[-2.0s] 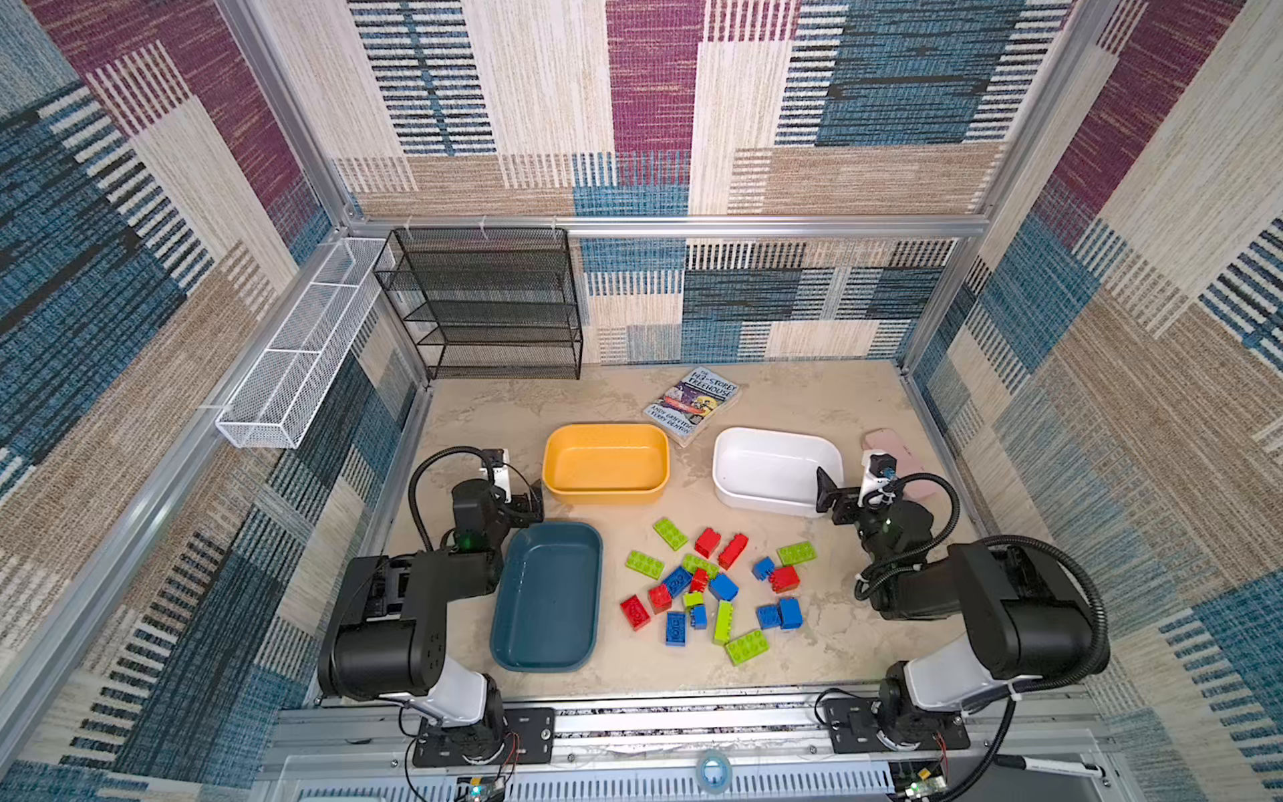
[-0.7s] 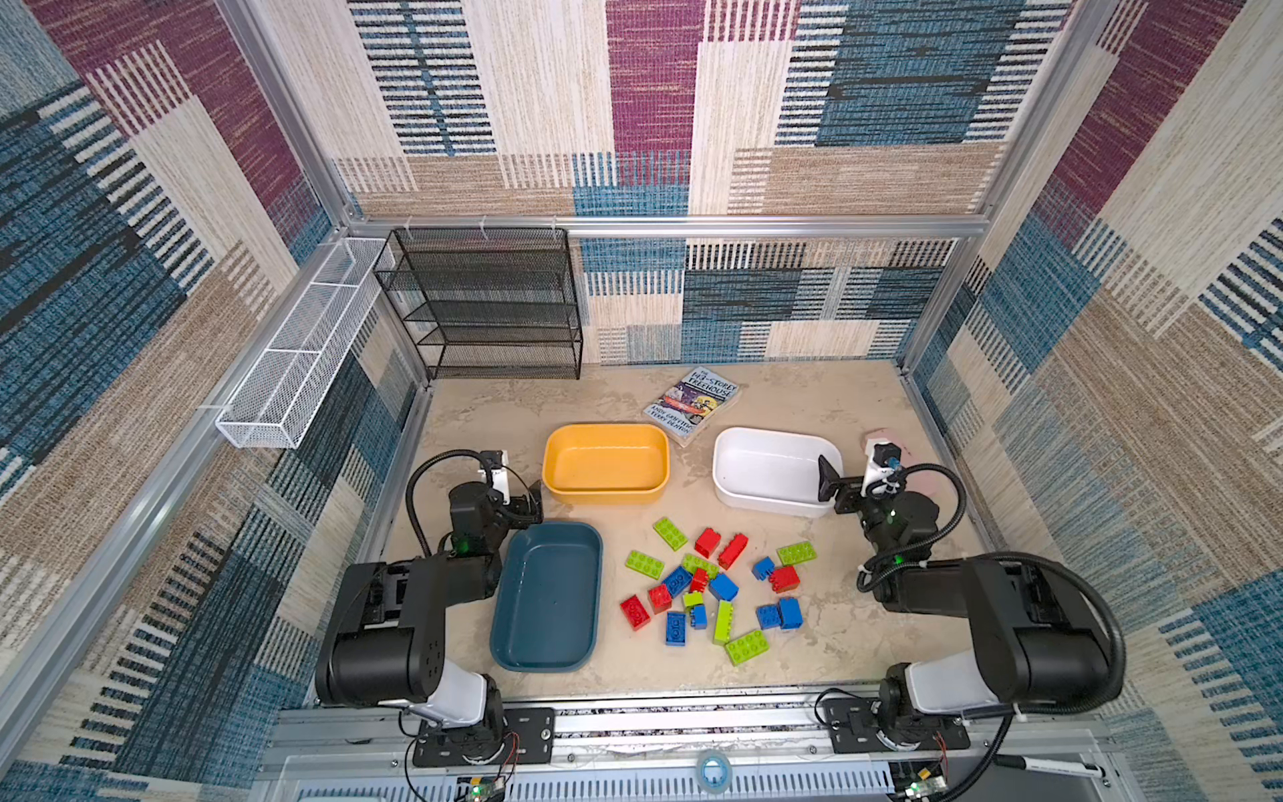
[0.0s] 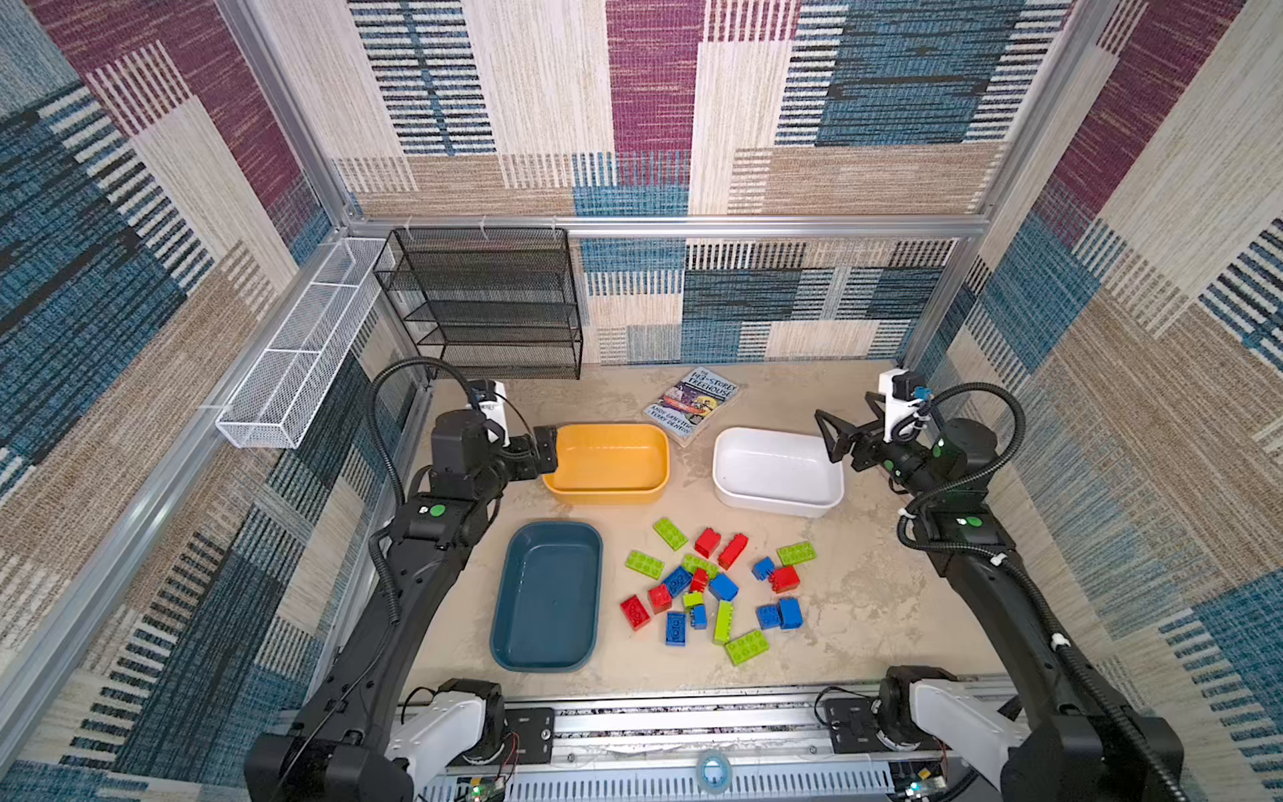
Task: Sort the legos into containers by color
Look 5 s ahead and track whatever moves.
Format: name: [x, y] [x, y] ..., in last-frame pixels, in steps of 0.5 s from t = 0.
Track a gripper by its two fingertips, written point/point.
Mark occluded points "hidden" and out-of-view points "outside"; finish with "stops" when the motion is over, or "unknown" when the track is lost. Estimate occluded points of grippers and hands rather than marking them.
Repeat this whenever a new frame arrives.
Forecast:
long green lego brick: [644, 563] [644, 563] [644, 563] hidden hidden hidden hidden hidden [593, 459] [593, 467] hidden
robot's left gripper: [500, 436]/[553, 430] [587, 532]/[631, 536] [618, 550]/[660, 545] [632, 564]/[665, 540] [633, 571]/[659, 544] [636, 575]/[652, 557] [646, 556]/[654, 549] [608, 490]/[621, 488] [588, 449]/[600, 451] [575, 448]/[606, 453] [590, 490]/[631, 492]
robot's right gripper: [817, 412]/[865, 396] [797, 457]/[834, 440] [774, 473]/[807, 453] [770, 486]/[802, 467] [770, 495]/[802, 475] [770, 496]/[802, 477] [767, 497]/[797, 477] [764, 488]/[792, 468] [758, 491]/[786, 470] stops

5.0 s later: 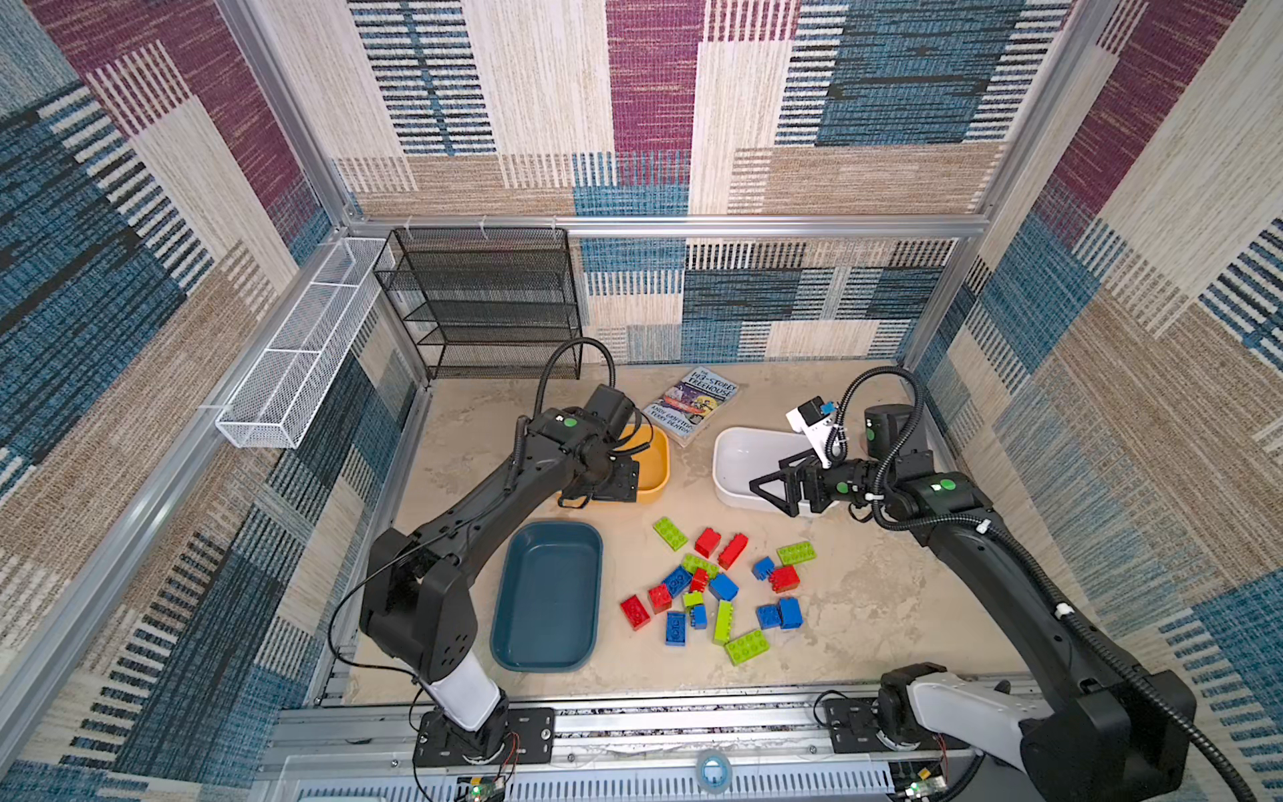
long red lego brick: [634, 612] [634, 612] [634, 612] [634, 612] hidden hidden [545, 591] [545, 591] hidden hidden hidden
robot's left gripper: [590, 490]/[631, 492] [602, 573]/[641, 563] [618, 605]/[640, 597] [622, 613]/[648, 603] [628, 615]/[642, 610] [592, 556]/[608, 552] [539, 588]/[561, 583] [551, 565]/[594, 557] [630, 592]/[673, 588] [650, 594]/[681, 591] [646, 603]/[664, 601]
robot's right gripper: [751, 486]/[778, 466] [751, 490]/[779, 470] [752, 498]/[780, 477] [753, 502]/[781, 480] [753, 502]/[781, 481] [751, 499]/[776, 478] [743, 503]/[766, 480] [739, 506]/[763, 484] stops

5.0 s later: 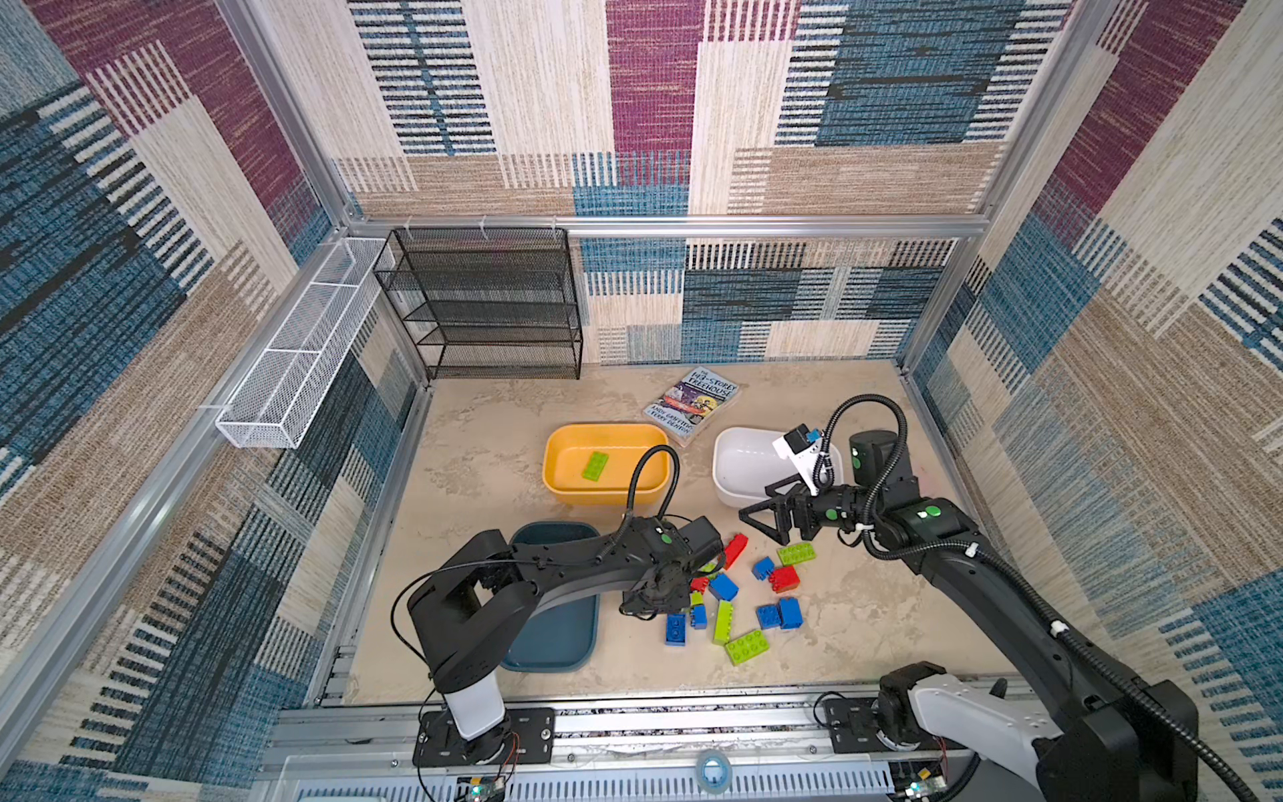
long green lego brick: hidden hidden [670, 533] [670, 533] hidden hidden hidden hidden hidden [605, 455] hidden
robot's left gripper: [645, 603]/[664, 601] [629, 563]/[648, 562] [543, 576]/[562, 571] [543, 570]/[579, 561] [616, 543]/[660, 541] [657, 530]/[694, 523] [658, 539]/[683, 533] [668, 520]/[681, 517] [603, 468]/[616, 467] [602, 448]/[615, 448] [562, 449]/[594, 451]

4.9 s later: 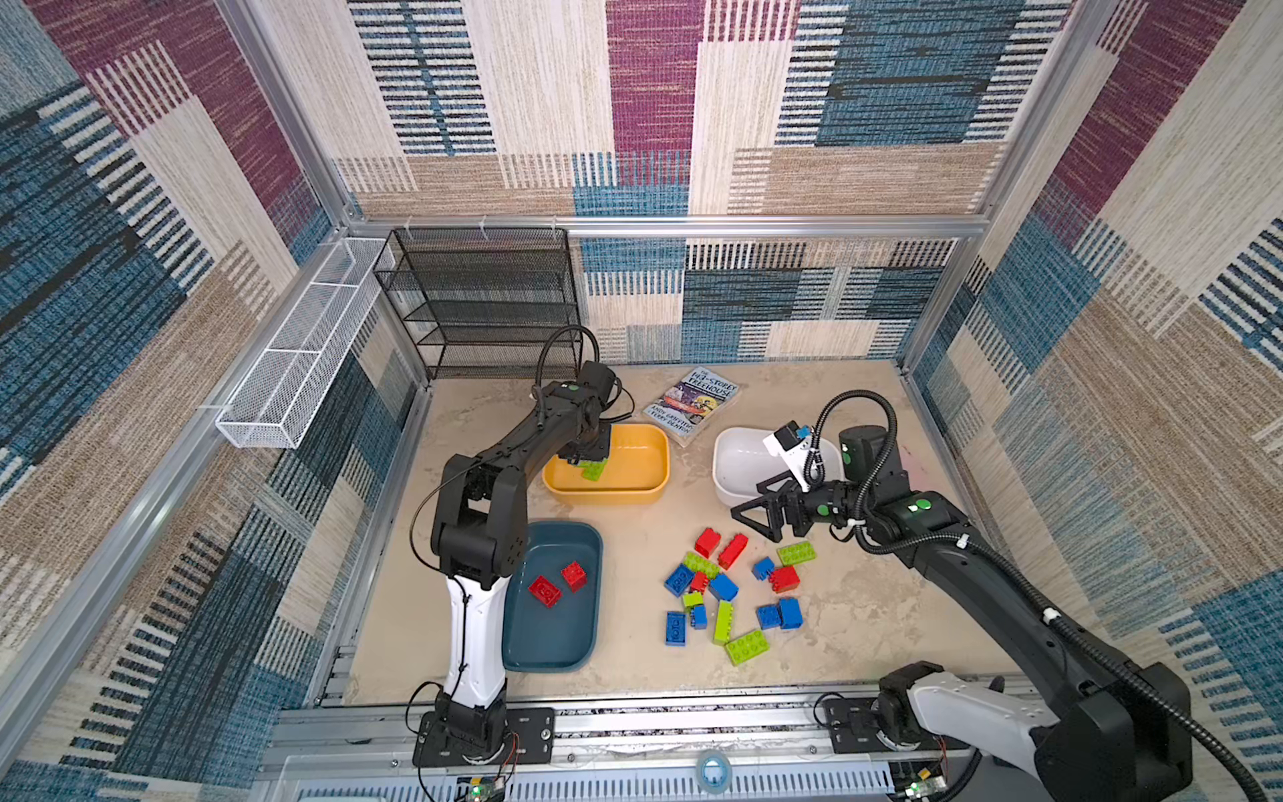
long blue lego brick: [678, 579] [678, 579] [678, 579] [678, 579] hidden hidden hidden hidden [738, 467] stops
robot's left gripper: [573, 451]/[592, 453] [580, 448]/[619, 452] [645, 543]/[680, 558] [669, 563]/[698, 577] [667, 568]/[688, 579] [668, 578]/[691, 591] [676, 559]/[688, 566] [720, 464]/[733, 469] [735, 455]/[753, 459] [714, 441]/[750, 449] [640, 581]/[679, 591]
robot's right gripper: [732, 513]/[756, 490] [733, 507]/[758, 483] [737, 507]/[764, 482] [742, 514]/[771, 489] [742, 515]/[771, 489] [742, 516]/[771, 491] [742, 516]/[771, 491] [742, 499]/[773, 474] [756, 489]/[791, 470] stops

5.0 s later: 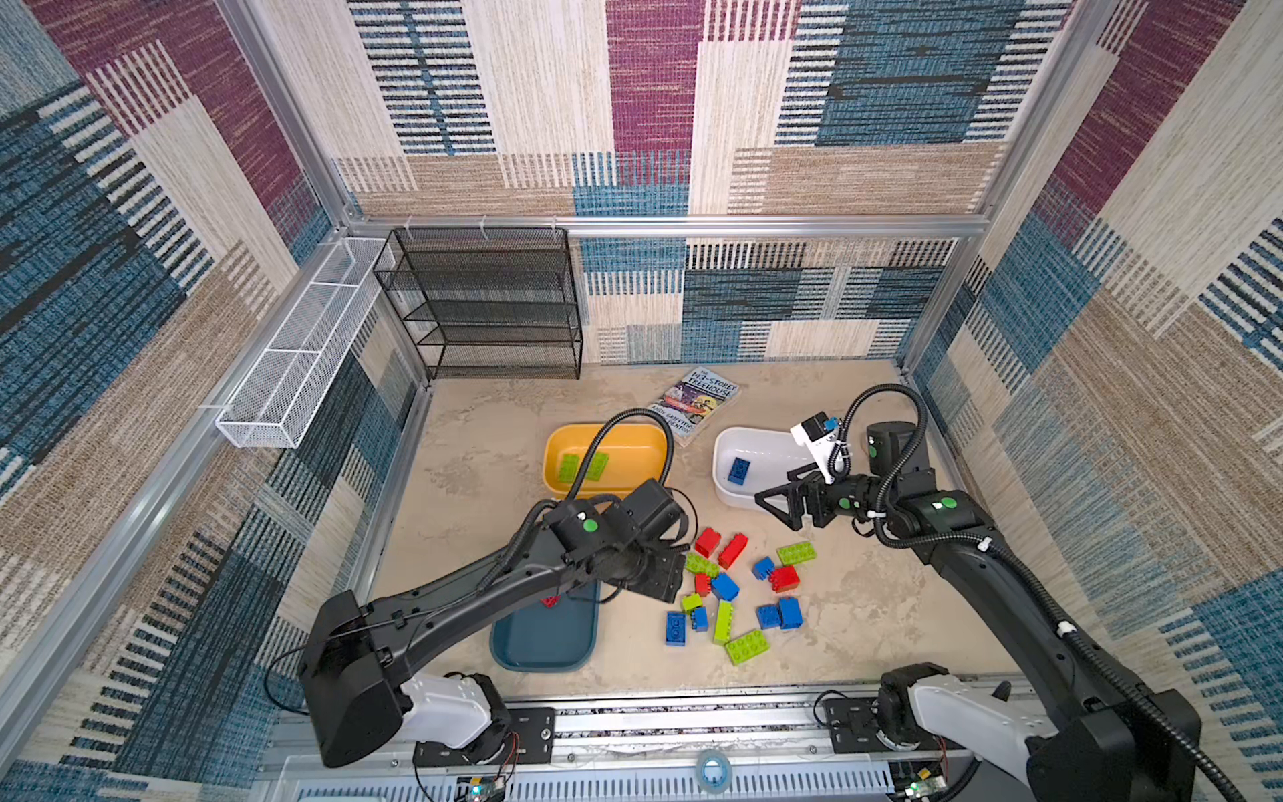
blue lego brick: [676, 628] hidden hidden hidden hidden hidden [762, 489] stops
robot's left gripper: [641, 572]/[680, 583] [655, 625]/[691, 634] [664, 634]/[681, 638] [670, 553]/[686, 556] [739, 471]/[753, 473] [746, 479]/[775, 482] [688, 526]/[721, 534] [645, 598]/[673, 610] [666, 599]/[689, 614] [687, 594]/[706, 608] [685, 602]/[694, 609]

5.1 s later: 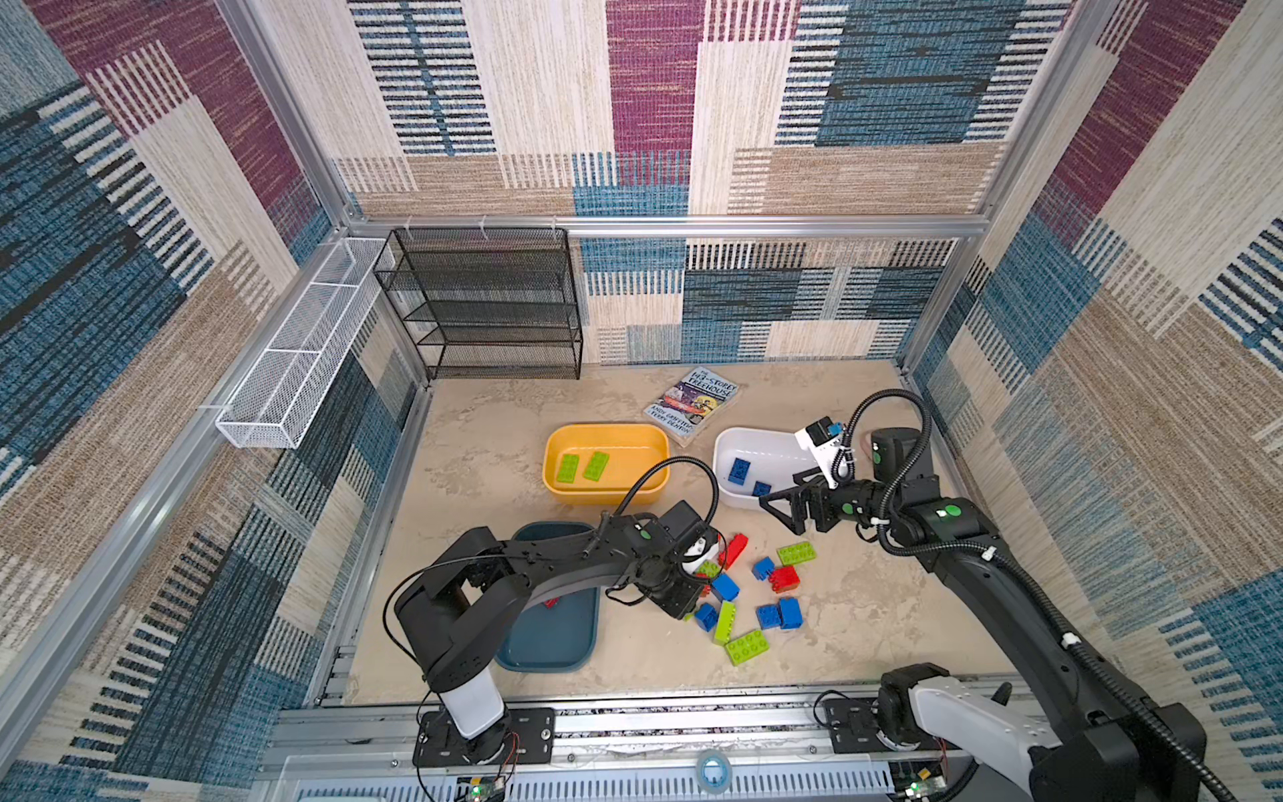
small green lego brick: [690, 608] hidden hidden [613, 455] hidden hidden [613, 455] [613, 455] hidden [613, 455] [613, 455]
robot's left gripper: [683, 601]/[692, 608] [674, 555]/[684, 562] [636, 451]/[646, 456] [612, 442]/[627, 448] [610, 464]/[638, 473] [677, 514]/[706, 525] [696, 530]/[720, 541] [700, 538]/[713, 545] [671, 518]/[686, 526] [554, 548]/[571, 550] [540, 549]/[567, 549]

